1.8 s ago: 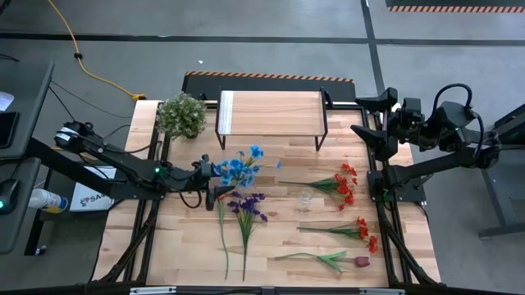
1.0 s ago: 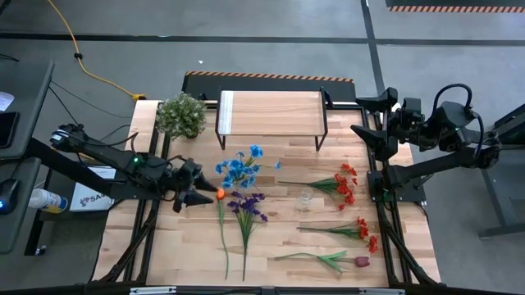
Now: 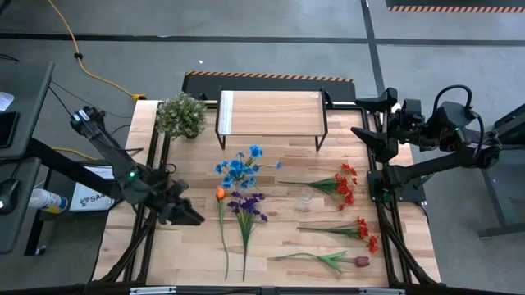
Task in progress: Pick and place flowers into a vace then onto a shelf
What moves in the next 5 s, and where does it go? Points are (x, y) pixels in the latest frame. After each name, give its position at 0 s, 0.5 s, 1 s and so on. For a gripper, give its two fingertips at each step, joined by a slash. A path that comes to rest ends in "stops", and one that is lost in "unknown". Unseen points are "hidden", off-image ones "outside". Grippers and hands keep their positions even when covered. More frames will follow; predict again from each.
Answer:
robot's left gripper: (204, 223)/(201, 225) (208, 231)/(214, 231) (209, 229)/(217, 227) (211, 220)/(220, 218) (211, 222)/(221, 219) (211, 222)/(222, 221) (214, 221)/(226, 219) (212, 222)/(225, 221) (210, 224)/(223, 223) (214, 222)/(220, 222) (218, 222)/(222, 222)

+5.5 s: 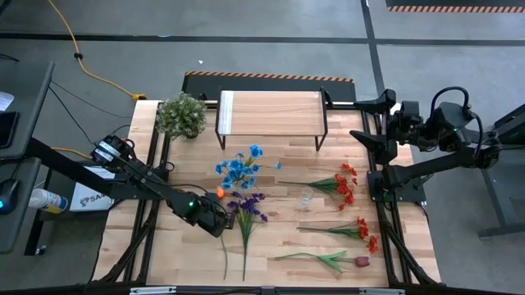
orange tulip: (221, 227) (221, 227) (220, 227) (211, 224) (202, 222) (195, 219) (197, 216) (202, 216) (200, 219) (201, 217) (207, 207)
robot's left gripper: (218, 223)/(222, 224) (217, 225)/(221, 225) (215, 225)/(219, 225) (216, 225)/(217, 225) (205, 221)/(206, 221) (190, 214)/(192, 214) (197, 212)/(198, 212) (201, 212)/(203, 212) (199, 217)/(200, 218) (201, 217)/(202, 218) (207, 207)/(208, 208)

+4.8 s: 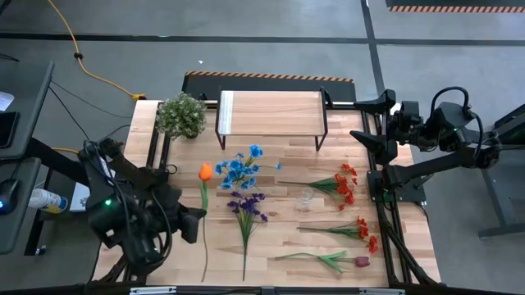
orange tulip: (204, 212) (210, 199) (222, 180) (250, 164) (268, 150) (264, 149) (254, 150) (241, 158) (227, 172) (229, 178) (227, 182)
robot's left gripper: (206, 211)/(207, 211) (212, 201)/(213, 202) (221, 184)/(222, 185) (253, 166)/(254, 168) (270, 153)/(271, 154) (277, 150)/(278, 151) (259, 148)/(260, 150) (250, 167)/(250, 169) (239, 186)/(238, 189) (238, 188)/(237, 190) (233, 190)/(234, 192)
robot's right gripper: (348, 132)/(350, 105) (345, 133)/(346, 107) (325, 150)/(320, 122) (312, 160)/(303, 132) (313, 159)/(303, 131) (299, 157)/(291, 129) (297, 159)/(289, 132) stops

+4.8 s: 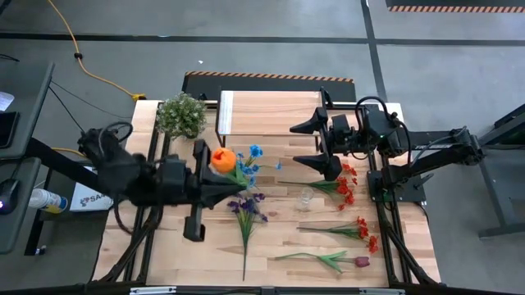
orange tulip: (238, 178) (210, 188) (204, 188) (193, 163) (182, 133) (175, 119) (179, 117) (187, 124) (193, 131) (199, 137) (203, 139)
robot's left gripper: (245, 185)/(244, 187) (216, 192)/(217, 194) (213, 198)/(214, 200) (197, 162)/(198, 163) (186, 135)/(187, 137) (178, 125)/(179, 126) (184, 119)/(185, 120) (190, 126)/(191, 126) (196, 134)/(197, 135) (203, 139)/(203, 139) (207, 142)/(208, 142)
robot's right gripper: (293, 157)/(288, 130) (293, 158)/(288, 131) (293, 158)/(288, 131) (293, 157)/(288, 130) (291, 145)/(289, 119) (290, 137)/(290, 112) stops

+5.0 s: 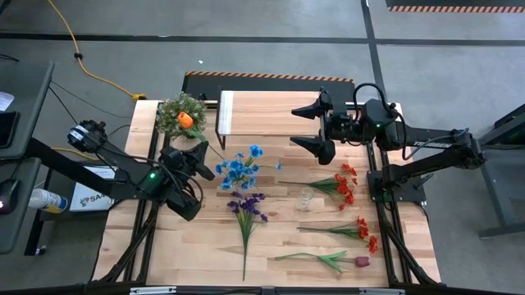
orange tulip: (203, 139) (207, 142) (210, 145) (213, 149) (214, 151) (215, 152) (215, 154) (221, 160) (226, 165) stops
robot's left gripper: (207, 142)/(208, 142) (208, 143)/(209, 143) (211, 147)/(213, 147) (213, 150)/(215, 150) (213, 150)/(216, 152) (214, 153)/(216, 154) (214, 155)/(217, 157) (214, 156)/(219, 158) (212, 157)/(221, 161) (209, 160)/(217, 165) (209, 191)/(215, 198)

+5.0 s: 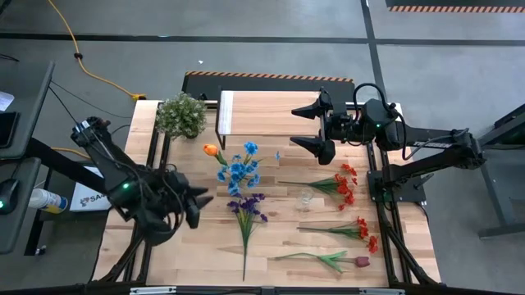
robot's left gripper: (209, 191)/(215, 198) (217, 224)/(221, 231) (224, 236)/(227, 243) (232, 240)/(237, 243) (243, 254)/(249, 255) (247, 252)/(253, 253) (236, 250)/(247, 252) (239, 258)/(250, 260) (237, 251)/(249, 253) stops
robot's right gripper: (291, 137)/(290, 112) (291, 137)/(290, 112) (292, 137)/(291, 112) (295, 141)/(292, 115) (302, 147)/(298, 121) stops

